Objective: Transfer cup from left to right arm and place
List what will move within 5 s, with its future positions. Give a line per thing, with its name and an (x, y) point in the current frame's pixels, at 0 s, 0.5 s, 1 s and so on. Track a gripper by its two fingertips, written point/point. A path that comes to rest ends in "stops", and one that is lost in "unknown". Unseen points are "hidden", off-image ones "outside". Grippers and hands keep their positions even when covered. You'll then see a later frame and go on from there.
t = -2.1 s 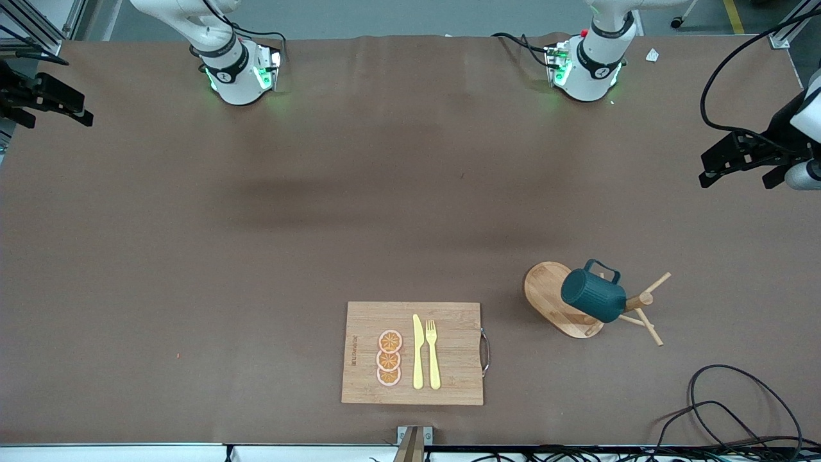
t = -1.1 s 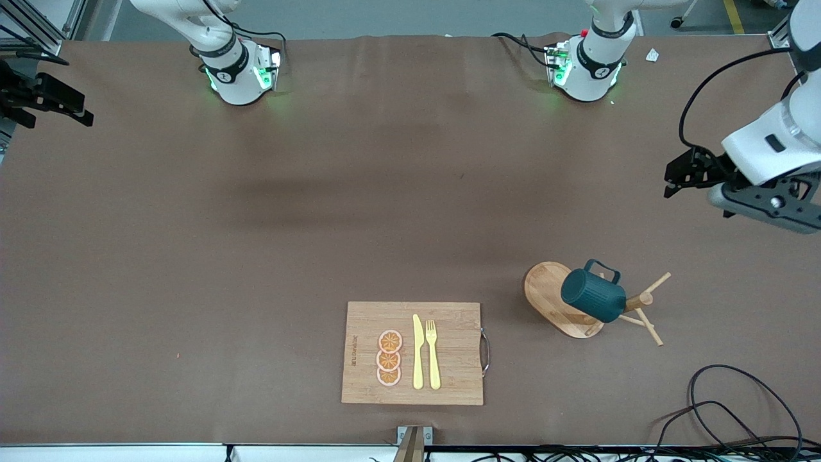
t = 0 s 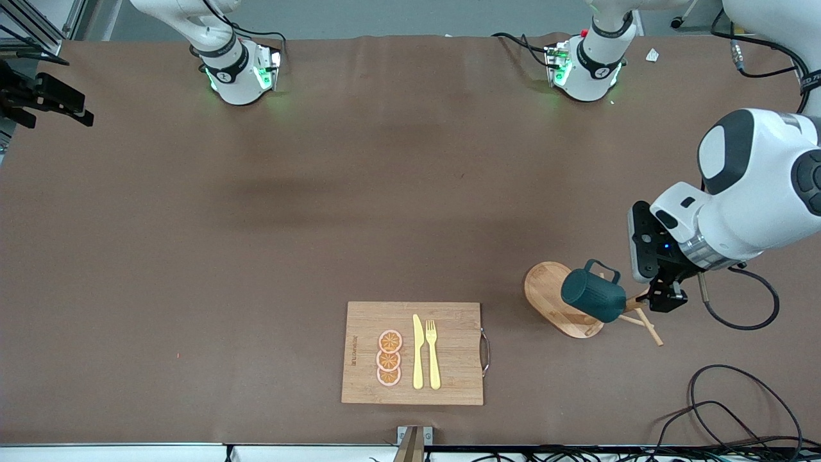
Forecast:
dark teal mug: (594, 294) (594, 294) (593, 294) (593, 295) (589, 294) (580, 293) (566, 285) (533, 270) (492, 257) (450, 239) (428, 230)
robot's left gripper: (637, 255)/(641, 300) (623, 277)/(617, 318) (612, 288)/(607, 328) (599, 292)/(594, 331) (597, 295)/(593, 329) (584, 291)/(581, 326) (573, 280)/(570, 316) (545, 265)/(542, 302) (510, 252)/(499, 285) (459, 232)/(443, 259) (438, 226)/(416, 246)

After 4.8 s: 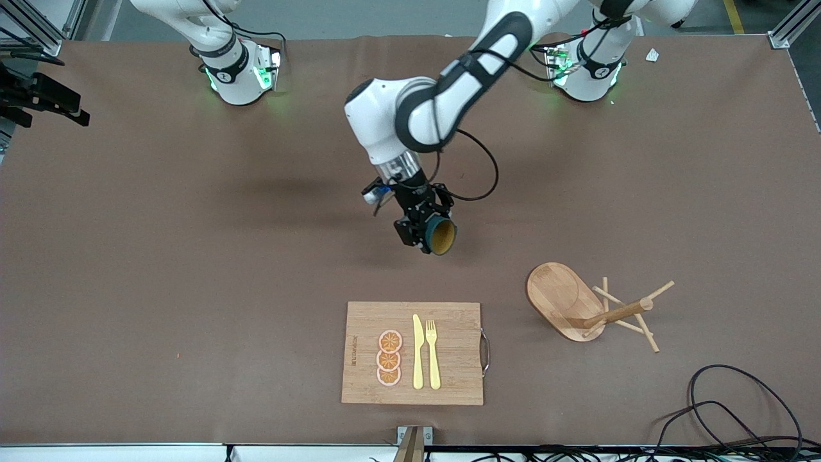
dark teal mug: (434, 232) (419, 227) (413, 220) (404, 191) (405, 189) (404, 188) (400, 187) stops
robot's left gripper: (448, 229)/(427, 251) (433, 226)/(409, 244) (429, 220)/(403, 236) (420, 190)/(395, 204) (422, 188)/(397, 202) (422, 188)/(397, 202) (418, 185)/(390, 200) (409, 174)/(383, 187) (395, 159)/(374, 174) (403, 163)/(393, 185) (447, 205)/(462, 237)
robot's right gripper: (32, 122)/(86, 121) (26, 137)/(78, 138) (28, 143)/(79, 144) (28, 143)/(79, 144) (28, 143)/(79, 144) (28, 143)/(79, 144) (28, 143)/(79, 145) (28, 143)/(80, 145) (28, 143)/(80, 145) (34, 162)/(84, 165) (88, 184)/(134, 188)

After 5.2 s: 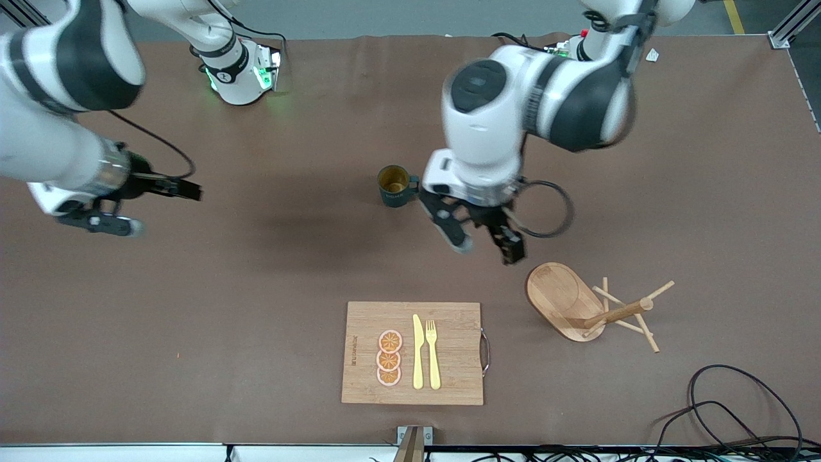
dark teal mug: (398, 186) (398, 186) (398, 186) (398, 186) (398, 186) (398, 186) (398, 186) (400, 186) (402, 186) (382, 193) (317, 201)
robot's left gripper: (479, 226)/(506, 260) (574, 246)/(624, 277) (669, 220)/(728, 241) (668, 196)/(722, 208) (677, 167)/(733, 174) (690, 168)/(748, 174) (696, 161)/(755, 167) (692, 159)/(751, 166) (698, 163)/(757, 169) (689, 165)/(747, 172) (691, 164)/(751, 171)
robot's right gripper: (153, 187)/(195, 195) (271, 175)/(307, 192) (338, 151)/(358, 180) (380, 156)/(381, 189) (385, 154)/(381, 185) (395, 144)/(390, 174) (399, 151)/(395, 179) (401, 167)/(400, 172) (398, 171)/(398, 172) (372, 180)/(373, 181) (314, 194)/(316, 194)

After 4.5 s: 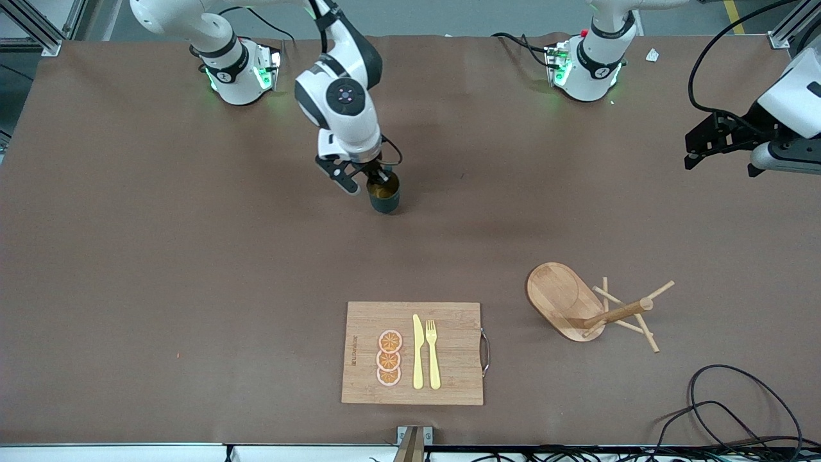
dark teal mug: (384, 193) (319, 201) (254, 209) (206, 217) (194, 221) stops
robot's right gripper: (373, 179)/(375, 180) (316, 193)/(318, 194) (234, 214)/(236, 213) (186, 225)/(188, 224) (170, 233)/(172, 232) (179, 233)/(181, 232) (178, 234)/(182, 230) (164, 236)/(186, 214) (130, 214)/(166, 200) (82, 192)/(127, 186) (50, 171)/(101, 168)

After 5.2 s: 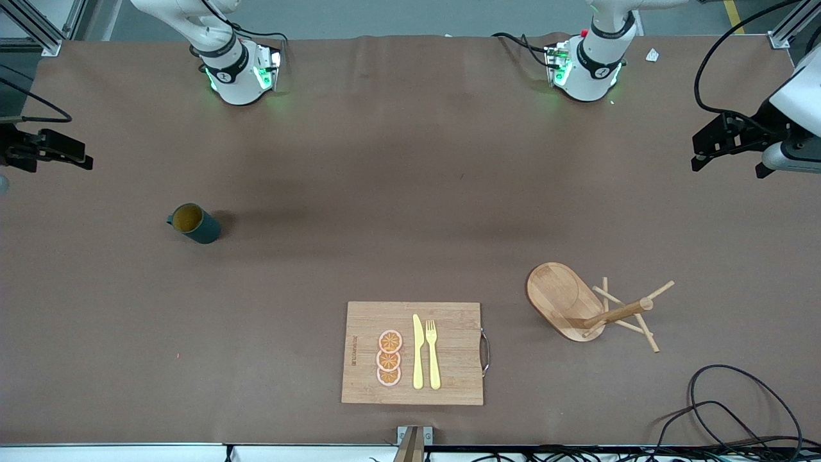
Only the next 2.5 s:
robot's right gripper: (37, 166)/(89, 164) (40, 157)/(92, 154) (34, 127)/(86, 124) (28, 119)/(82, 116) stops

